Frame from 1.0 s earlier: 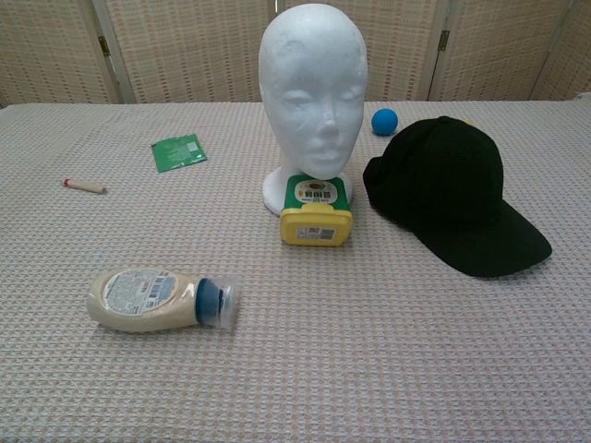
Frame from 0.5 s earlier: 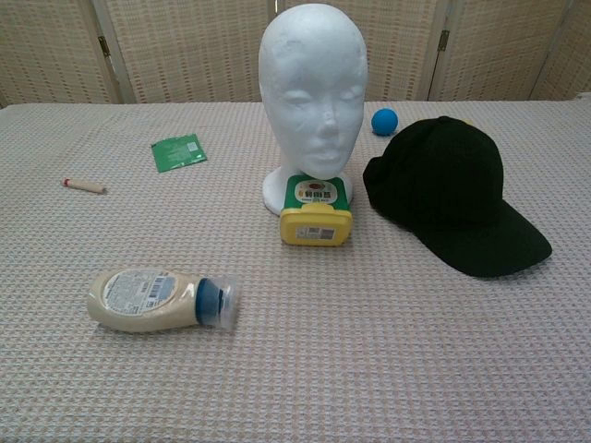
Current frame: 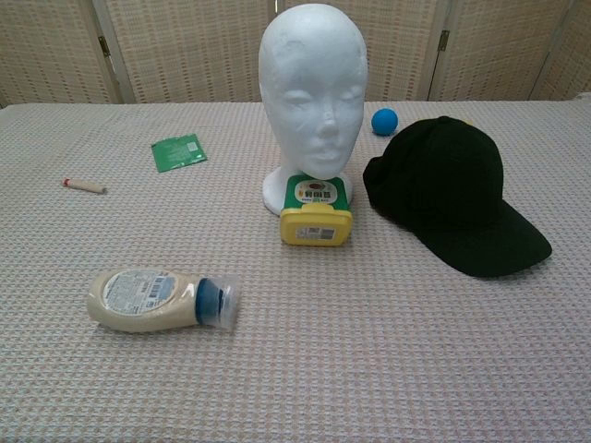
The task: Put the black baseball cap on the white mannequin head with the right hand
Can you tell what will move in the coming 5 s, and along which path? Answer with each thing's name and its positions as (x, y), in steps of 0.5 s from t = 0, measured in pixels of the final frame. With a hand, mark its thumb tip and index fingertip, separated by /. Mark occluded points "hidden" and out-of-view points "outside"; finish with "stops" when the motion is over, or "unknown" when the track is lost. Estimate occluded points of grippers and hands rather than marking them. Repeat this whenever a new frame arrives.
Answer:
black baseball cap: (450, 193) (450, 193) (450, 193) (450, 193) (450, 193) (445, 188) (437, 169) (461, 117) (487, 45) (464, 10) (390, 1)
right robot hand: outside (589, 293)/(572, 226) (581, 288)/(549, 226) (555, 276)/(527, 226) (537, 274)/(515, 233) (525, 255)/(517, 239) (525, 206)/(525, 198) (567, 129)/(564, 113) outside outside outside

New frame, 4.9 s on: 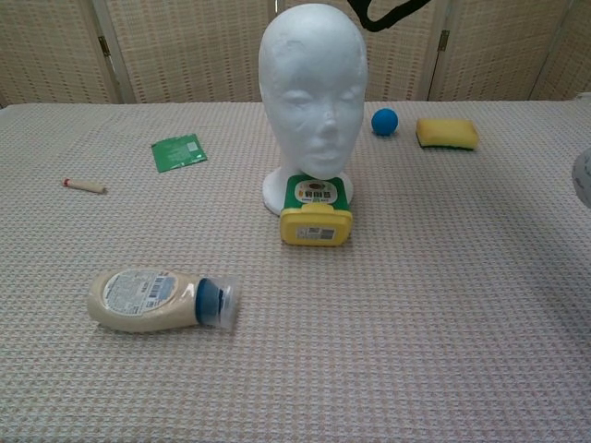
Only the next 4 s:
black baseball cap: (406, 2) (323, 0) (296, 0) (274, 5) (295, 13) (318, 35) (314, 60) (321, 64) (321, 64)
right robot hand: outside outside outside outside outside (414, 18)/(407, 0) (427, 90)/(411, 10) (452, 157)/(447, 35) outside

